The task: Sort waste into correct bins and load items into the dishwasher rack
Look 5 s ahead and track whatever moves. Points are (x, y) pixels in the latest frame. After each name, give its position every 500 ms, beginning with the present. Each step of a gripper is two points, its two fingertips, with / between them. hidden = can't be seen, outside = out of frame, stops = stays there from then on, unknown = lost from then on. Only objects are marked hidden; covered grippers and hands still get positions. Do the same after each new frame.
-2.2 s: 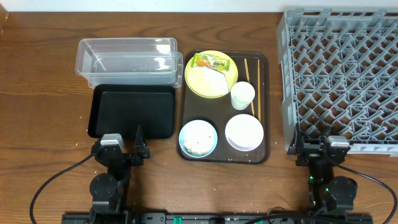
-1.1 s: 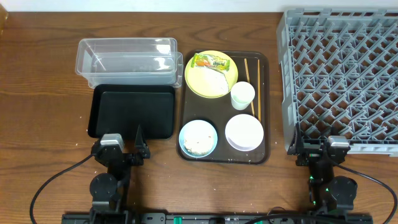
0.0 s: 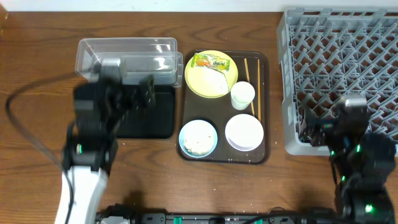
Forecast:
white crumpled napkin: (215, 81) (215, 81) (215, 81) (215, 82) (215, 84) hidden (138, 64) hidden (137, 63) stops
robot's left gripper: (123, 74)/(153, 73) (188, 37)/(216, 42) (200, 64)/(223, 66) (211, 79)/(224, 80) (209, 74)/(210, 74) (145, 32)/(147, 31) (132, 56)/(150, 51) (172, 39)/(192, 38) (185, 36)/(206, 37) (189, 49)/(207, 51) (196, 60)/(214, 63)
robot's right gripper: (303, 102)/(342, 99) (295, 93)/(331, 89) (293, 100)/(328, 97) (293, 102)/(327, 100) (293, 102)/(326, 100) (293, 102)/(326, 100) (293, 102)/(327, 100) (293, 103)/(327, 101) (292, 108)/(326, 105) stops

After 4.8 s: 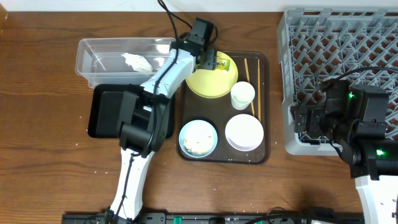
green and yellow snack wrapper: (211, 62) (211, 64) (211, 65) (211, 68) (215, 70) (215, 70) hidden hidden hidden hidden (144, 49)
robot's left gripper: (192, 58)/(210, 60) (197, 65)/(215, 64) (195, 70)/(213, 67) (198, 74)/(205, 72) (203, 73)/(204, 73) (207, 65)/(221, 75) (216, 73)/(224, 87) (219, 70)/(226, 81) (218, 73)/(218, 74) (198, 20)/(199, 20) (130, 18)/(131, 18)

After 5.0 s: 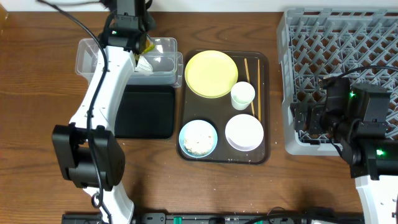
green and yellow snack wrapper: (144, 49) (145, 57) (145, 62) stops
light blue bowl: (198, 139) (198, 139) (198, 139) (198, 139) (198, 139) (198, 138) (198, 137) (197, 132) (196, 126) (174, 117) (146, 106)
leftover rice: (198, 141) (198, 141) (198, 141) (198, 141) (198, 141) (199, 140) (198, 138) (197, 134) (196, 129) (169, 123) (136, 117)
robot's left gripper: (130, 18)/(131, 18) (128, 45)/(131, 35) (129, 42)/(150, 31) (179, 99)/(199, 101) (205, 116)/(222, 120) (206, 124)/(217, 124) (212, 131)/(218, 131) (214, 131)/(215, 131) (216, 124)/(217, 123) (170, 100)/(171, 99) (142, 96)/(142, 95)

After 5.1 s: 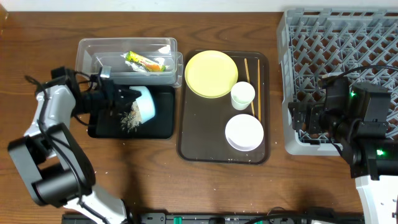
light blue bowl: (142, 105) (142, 100) (143, 98) (142, 97) (152, 100) (174, 109) (200, 124) (206, 128) stops
white cup: (243, 95) (243, 95) (243, 95) (243, 95) (243, 95) (243, 95) (243, 95) (243, 95) (243, 95) (237, 97) (225, 77)
robot's left gripper: (140, 95)/(140, 95) (135, 90)/(134, 90) (134, 90)/(134, 89) (131, 87)/(131, 87) (135, 86)/(134, 85) (202, 109)/(203, 109) (220, 129)/(223, 130) (222, 114)/(237, 118) (226, 91)/(241, 95) (229, 95)/(230, 95) (211, 76)/(211, 76)
robot's right gripper: (290, 104)/(323, 101) (290, 104)/(323, 101) (290, 104)/(323, 101) (290, 105)/(323, 101) (289, 105)/(323, 102) (289, 105)/(323, 102) (289, 106)/(323, 103) (289, 106)/(323, 103) (289, 106)/(323, 103) (289, 108)/(322, 104) (268, 84)/(293, 75)

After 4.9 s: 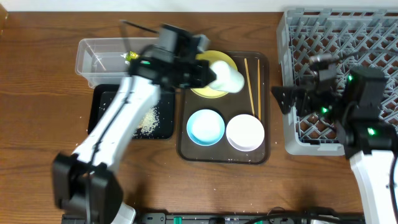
white cup: (226, 77) (221, 73) (222, 74) (243, 70) (263, 66) (307, 97) (319, 120) (314, 128) (312, 131) stops
robot's left gripper: (215, 78)/(216, 78) (212, 75)/(212, 75) (214, 76)/(214, 76) (213, 78)/(216, 75) (194, 65)/(200, 61) (175, 77)/(186, 73) (174, 79)/(186, 76) (174, 80)/(186, 76) (179, 85)/(192, 83) (207, 101)/(222, 105) (203, 109)/(218, 112)
robot's right gripper: (273, 88)/(300, 81) (248, 79)/(255, 58) (228, 92)/(229, 72) (227, 89)/(227, 75) (268, 74)/(274, 73) (314, 104)/(332, 109) (315, 118)/(333, 123) (306, 122)/(334, 130) (302, 99)/(329, 107) (298, 93)/(325, 100) (285, 83)/(310, 87)

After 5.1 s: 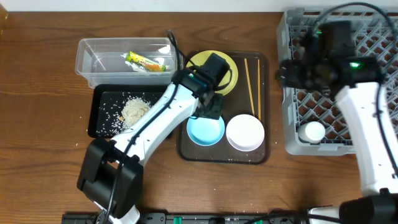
light blue bowl: (206, 128) (206, 128) (206, 128) (206, 127) (207, 125) (207, 118) hidden hidden hidden (314, 28) (307, 33)
robot's left gripper: (200, 110)/(214, 112) (175, 95)/(191, 94) (161, 91)/(174, 89) (155, 92)/(168, 89) (152, 91)/(164, 88) (144, 92)/(170, 87) stops
robot's right gripper: (275, 75)/(299, 77) (236, 84)/(255, 85) (218, 103)/(237, 100) (215, 112)/(229, 108) (219, 118)/(222, 117) (225, 110)/(225, 110) (335, 34)/(335, 34) (340, 11)/(340, 11) (328, 26)/(328, 26) (317, 33)/(318, 33) (297, 37)/(308, 31)

